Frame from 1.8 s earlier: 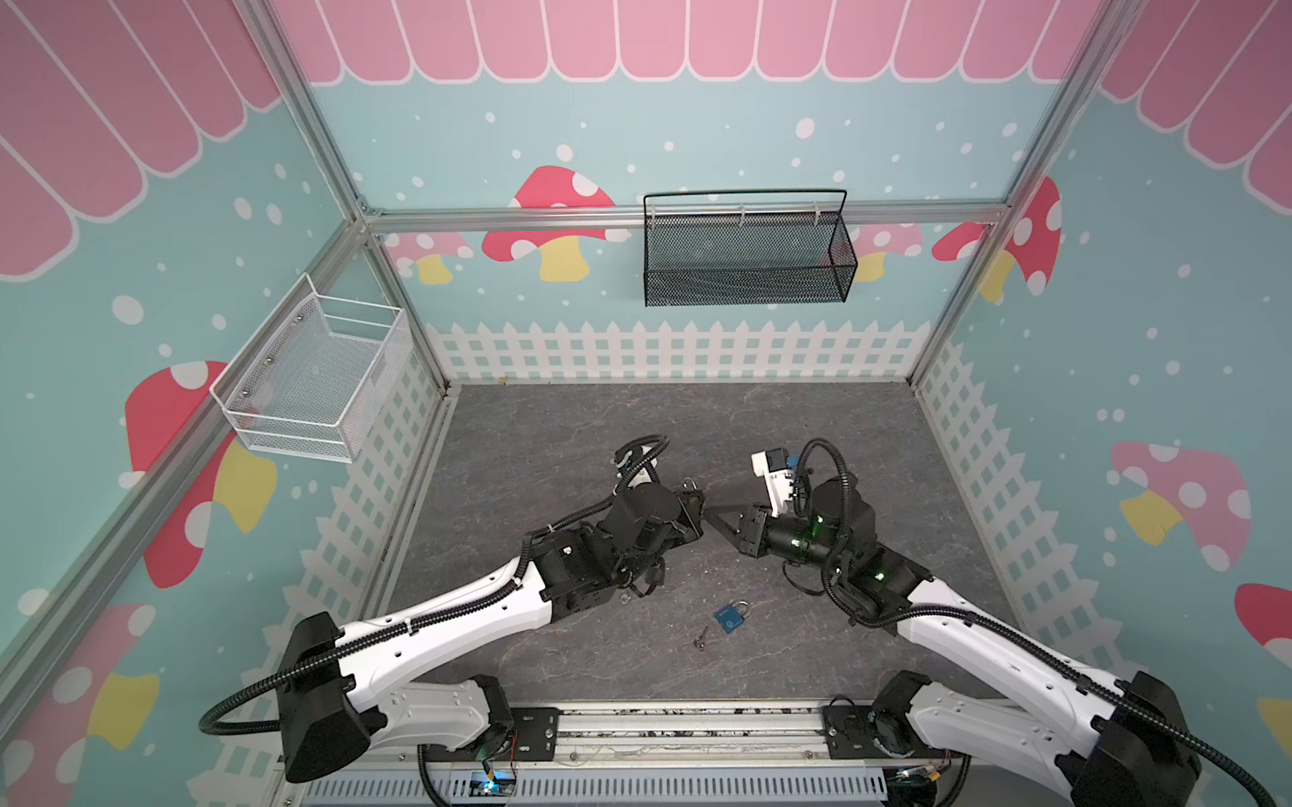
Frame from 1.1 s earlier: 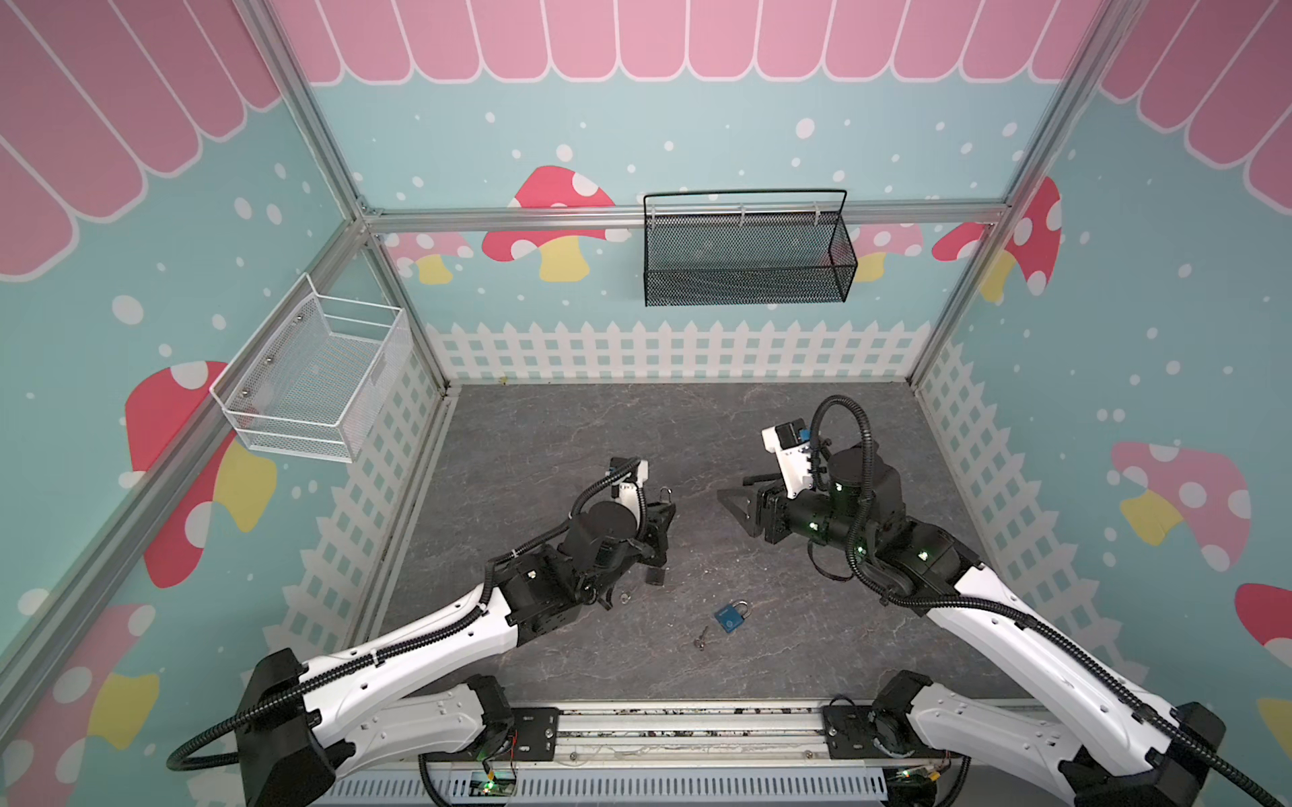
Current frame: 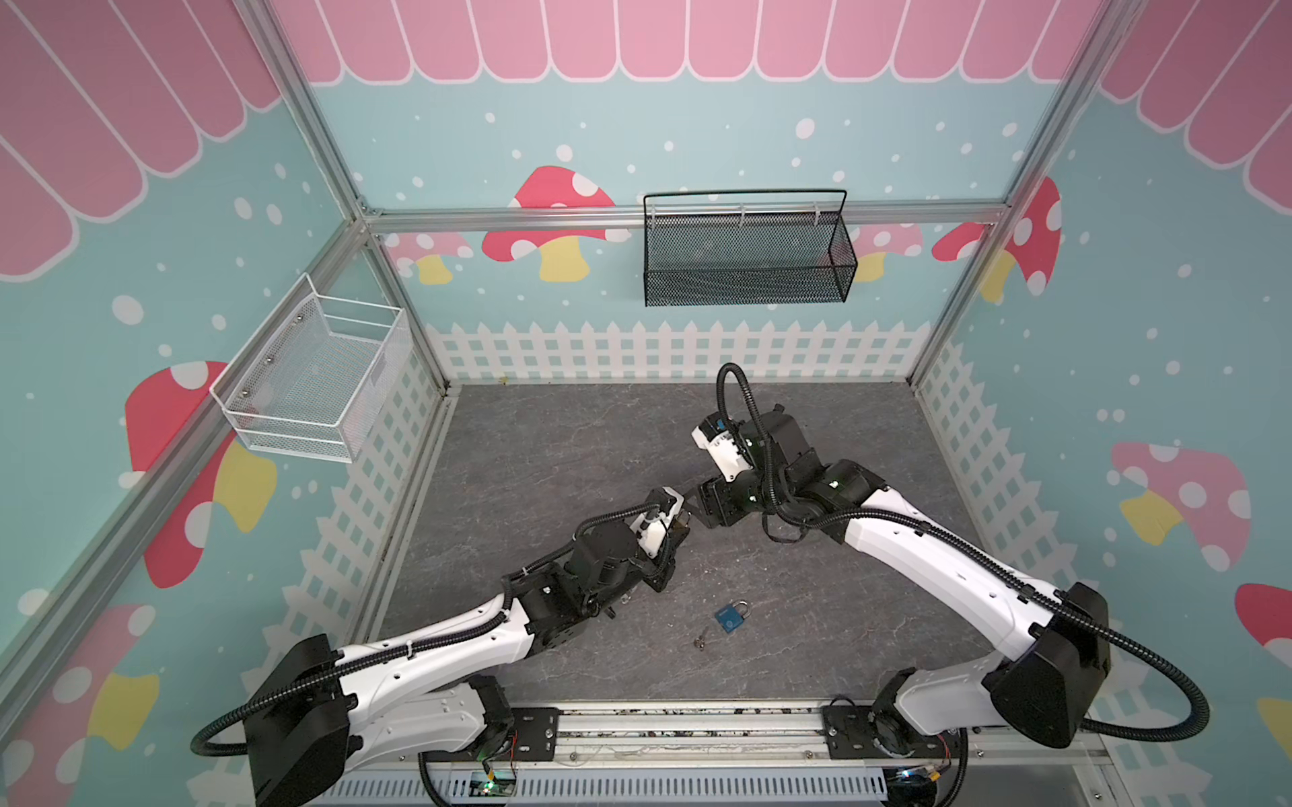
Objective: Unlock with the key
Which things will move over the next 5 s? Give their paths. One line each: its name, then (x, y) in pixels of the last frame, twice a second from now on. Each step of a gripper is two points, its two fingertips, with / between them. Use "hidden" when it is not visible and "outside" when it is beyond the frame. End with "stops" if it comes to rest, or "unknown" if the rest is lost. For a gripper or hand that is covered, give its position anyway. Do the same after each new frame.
small brass padlock: (682, 521) (682, 521) (680, 518) (678, 515) (676, 512) hidden hidden hidden hidden (632, 531) hidden
robot's left gripper: (678, 524)/(685, 529) (678, 524)/(685, 529) (679, 523)/(685, 529) (677, 521)/(684, 527) (668, 511)/(676, 514) (652, 512)/(660, 512) (637, 531)/(645, 531) (629, 527)/(636, 526) (630, 527)/(637, 527) (623, 524)/(641, 522) (618, 529)/(638, 524)
robot's right gripper: (681, 502)/(710, 484) (682, 504)/(711, 485) (686, 503)/(715, 484) (690, 510)/(718, 491) (723, 501)/(754, 488) (735, 524)/(765, 518) (734, 546)/(762, 541) (730, 544)/(756, 540) (727, 547)/(754, 544) (724, 541)/(751, 537) (705, 563)/(732, 554)

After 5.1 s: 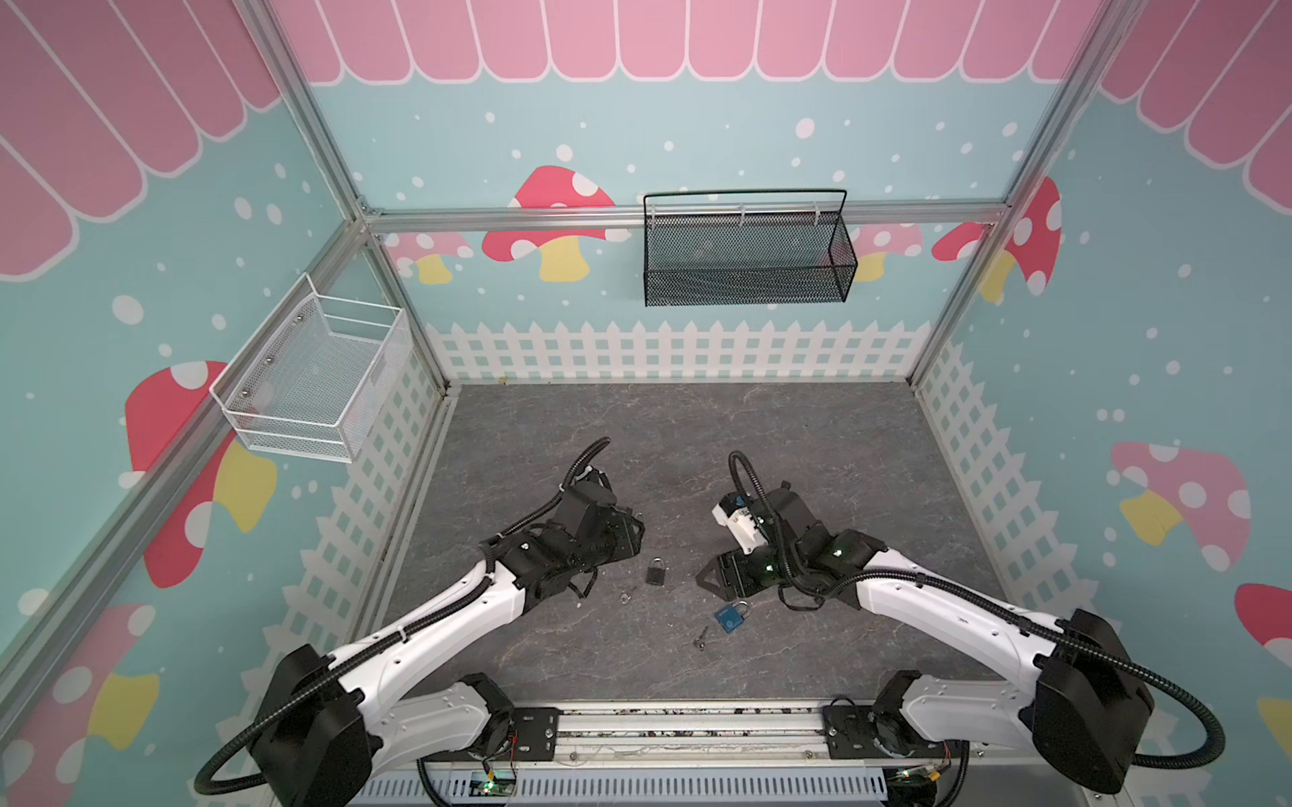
small silver key: (701, 638) hidden hidden hidden hidden hidden hidden hidden hidden hidden (676, 563)
robot's right gripper: (698, 581)/(725, 570) (690, 640)/(722, 628) (681, 650)/(714, 641) (663, 647)/(695, 632) (681, 649)/(703, 629) (691, 650)/(705, 635) (693, 652)/(703, 641) (696, 646)/(702, 640) (694, 634)/(695, 632) (687, 616)/(688, 614) (679, 577)/(680, 575)

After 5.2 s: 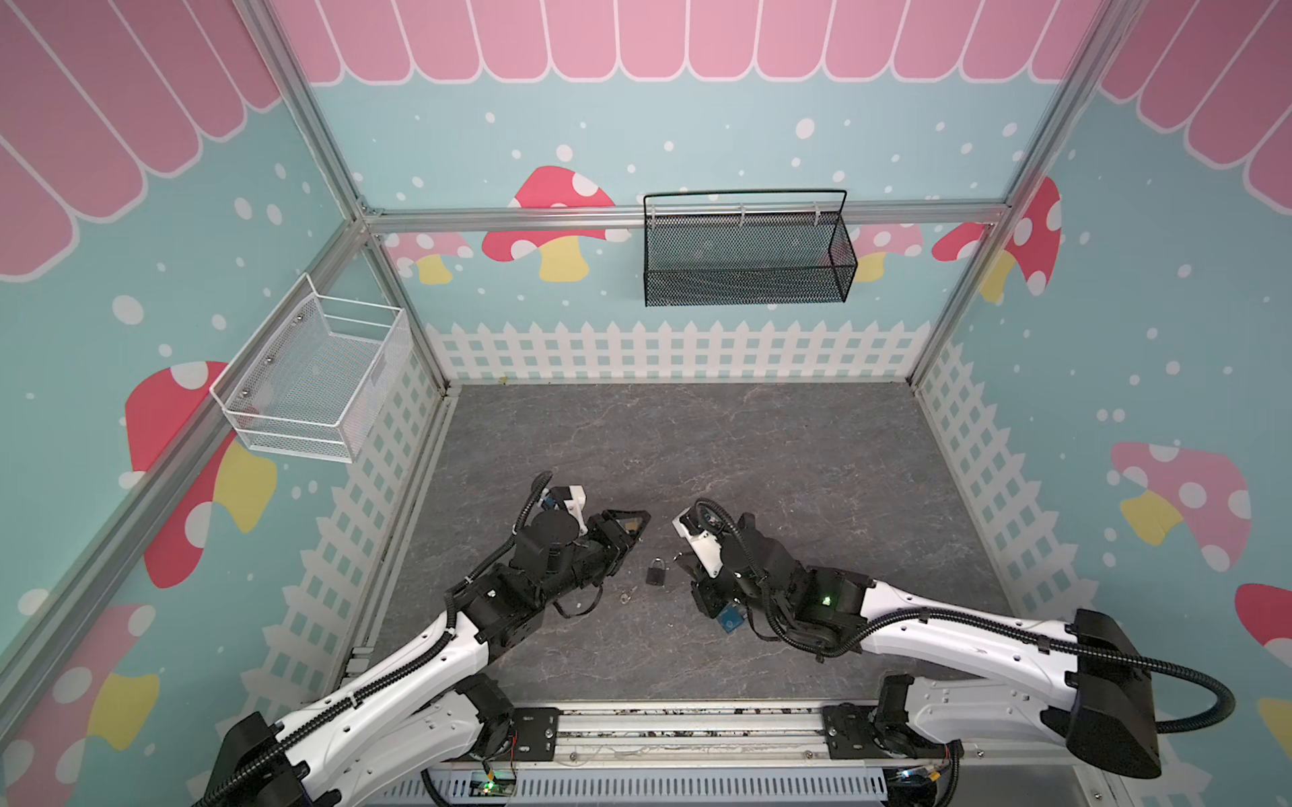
small silver key: (676, 563) (662, 533) (653, 523) (648, 521) (646, 526) (646, 527) (646, 525) (649, 513) (654, 500) stops
robot's left gripper: (639, 533)/(649, 517) (657, 529)/(661, 507) (657, 522)/(656, 494) (650, 517)/(648, 494) (647, 511)/(646, 503) (645, 507)/(645, 507) (643, 505)/(643, 505) (645, 485)/(645, 485) (654, 467)/(654, 467) stops
robot's right gripper: (679, 560)/(681, 558) (668, 534)/(669, 532) (650, 522)/(652, 520) (651, 524)/(653, 522) (651, 531)/(652, 530) (653, 533)/(654, 531) (654, 537)/(664, 524) (664, 513)/(681, 491) (665, 509)/(674, 498) (655, 501)/(657, 496) (654, 500)/(655, 498)

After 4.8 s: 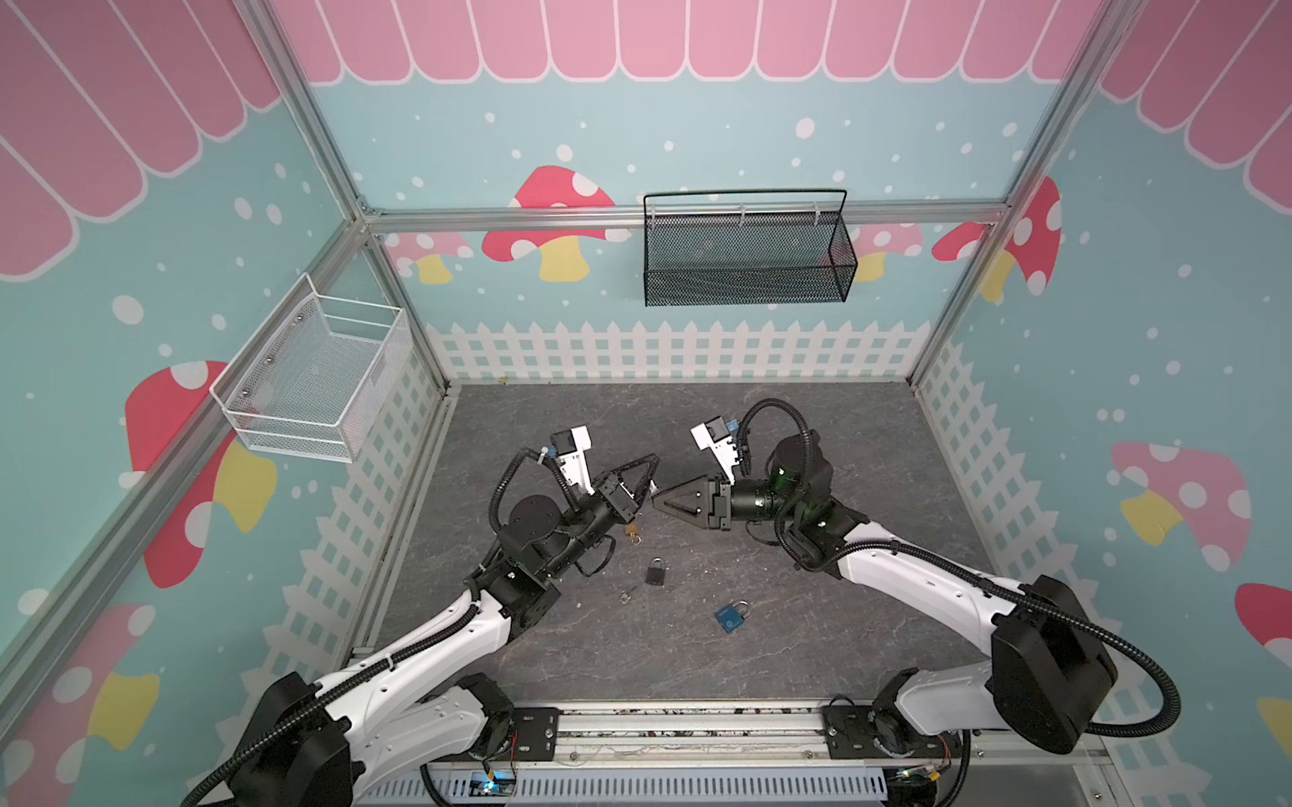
small silver key: (654, 490) (654, 490) (654, 493) (672, 498) (716, 516) (754, 542) (766, 538) stops
robot's left gripper: (657, 459)/(657, 459) (659, 461)/(659, 461) (658, 461)/(658, 461) (644, 469)/(653, 467) (660, 524)/(681, 525) (705, 589)/(732, 606) (722, 603)/(749, 628) (722, 608)/(746, 632) (724, 611)/(745, 631) stops
robot's right gripper: (654, 501)/(656, 498) (653, 500)/(654, 498) (654, 498)/(654, 497) (666, 500)/(667, 500) (725, 533)/(726, 533) (757, 552)/(758, 552) (767, 547)/(768, 548) stops

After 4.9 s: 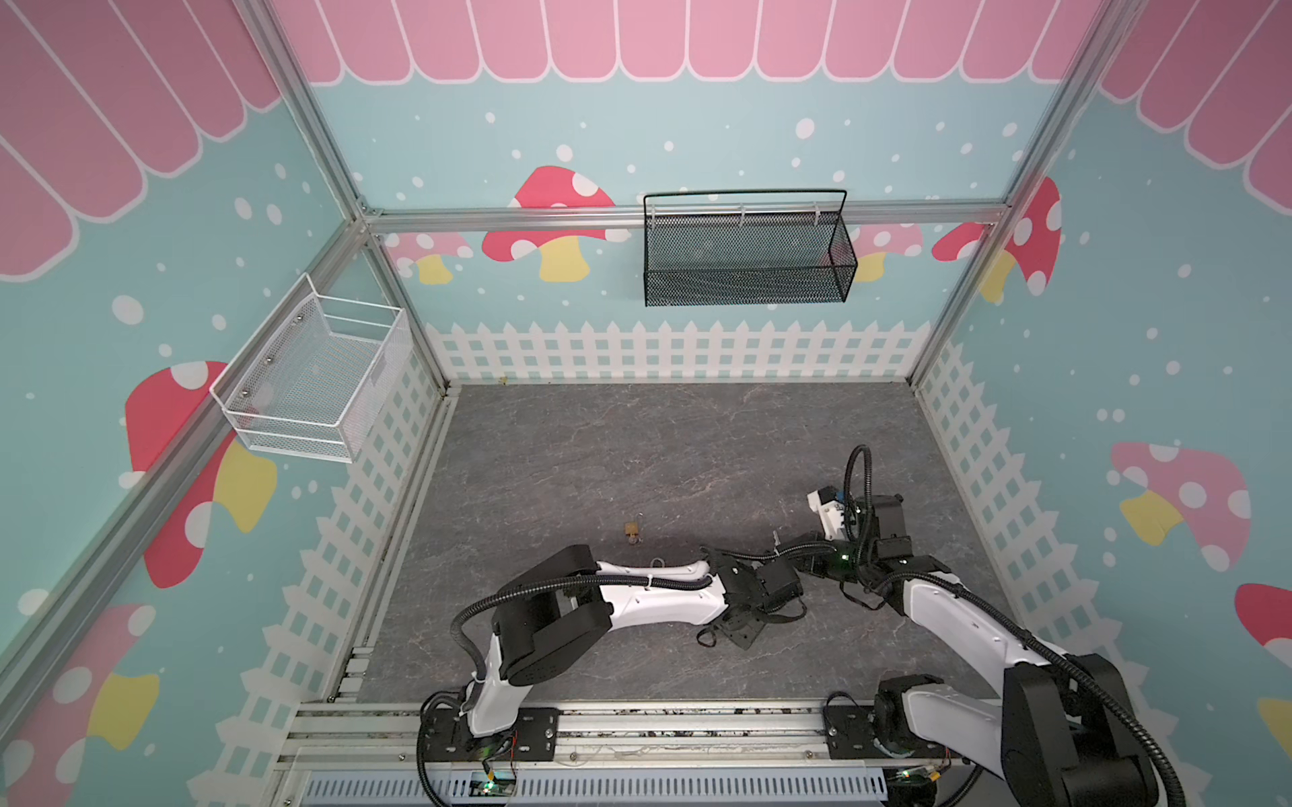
small silver key: (775, 539) (775, 539) (777, 537) (762, 550) (722, 572) (700, 580) (692, 577) (690, 571) (690, 566) stops
robot's left gripper: (726, 612)/(741, 625) (726, 612)/(740, 623) (697, 590)/(713, 596) (678, 559)/(693, 555) (677, 550)/(692, 544) (680, 545)/(695, 540) stops
robot's right gripper: (777, 550)/(778, 550) (777, 550)/(778, 550) (779, 546)/(780, 547) (765, 553)/(766, 554) (720, 590)/(721, 590) (700, 589)/(701, 589) (694, 580)/(695, 581) (694, 575)/(695, 575) (694, 570)/(695, 570) (698, 559)/(699, 559) (695, 556)/(696, 556)

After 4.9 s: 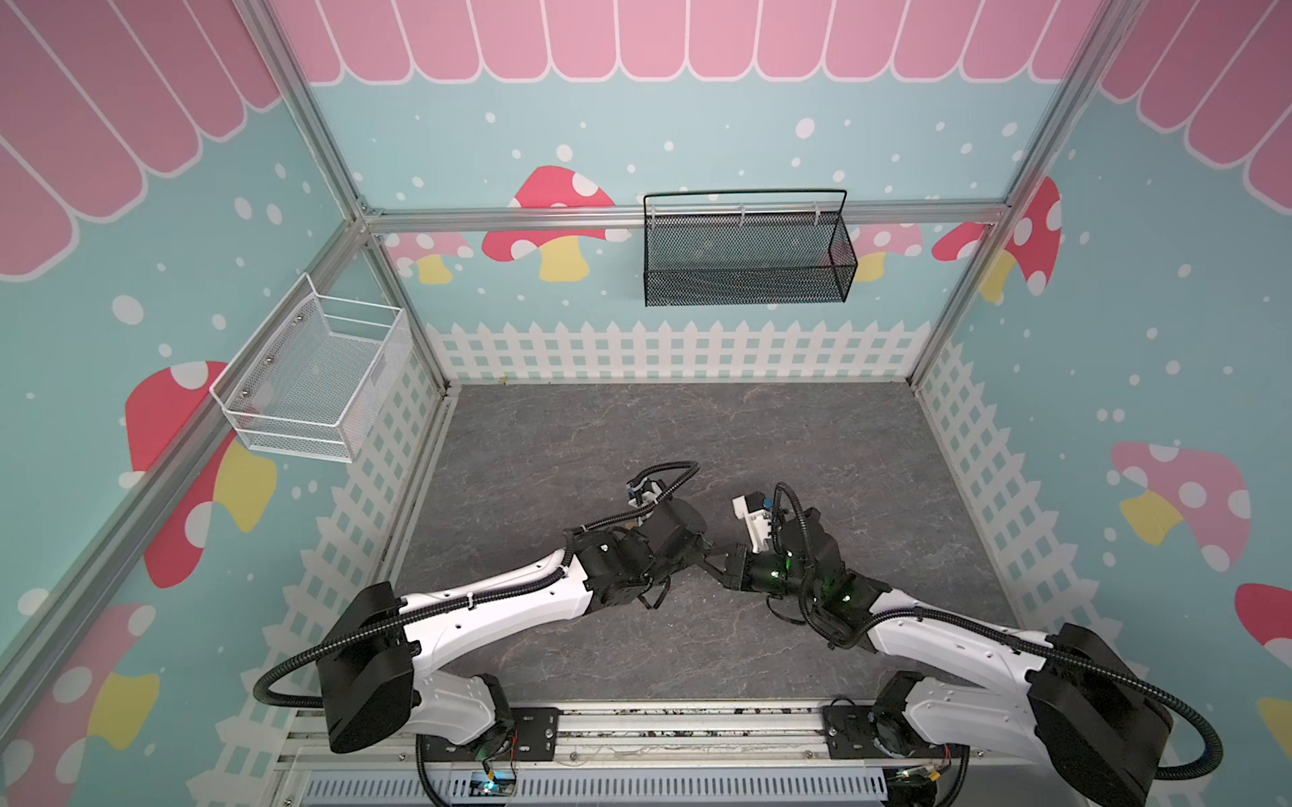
small silver key: (697, 559) (691, 553) (686, 547) (684, 537) (684, 533) (680, 531) (680, 522) (680, 514) (677, 504) (678, 499) (685, 497)
robot's left gripper: (685, 541)/(699, 535) (679, 542)/(691, 534) (677, 535)/(689, 526) (677, 524)/(687, 515) (676, 520)/(686, 511) (664, 523)/(677, 517) (659, 527)/(675, 528) (659, 532)/(673, 541) (663, 526)/(677, 535) stops
robot's right gripper: (695, 556)/(696, 556) (689, 556)/(690, 556) (686, 549)/(687, 549) (685, 538)/(686, 538) (686, 536)/(686, 536) (685, 539)/(689, 536) (697, 522)/(710, 514) (691, 514)/(714, 501) (676, 502)/(701, 487) (681, 499)/(707, 484) (689, 495)/(715, 481)

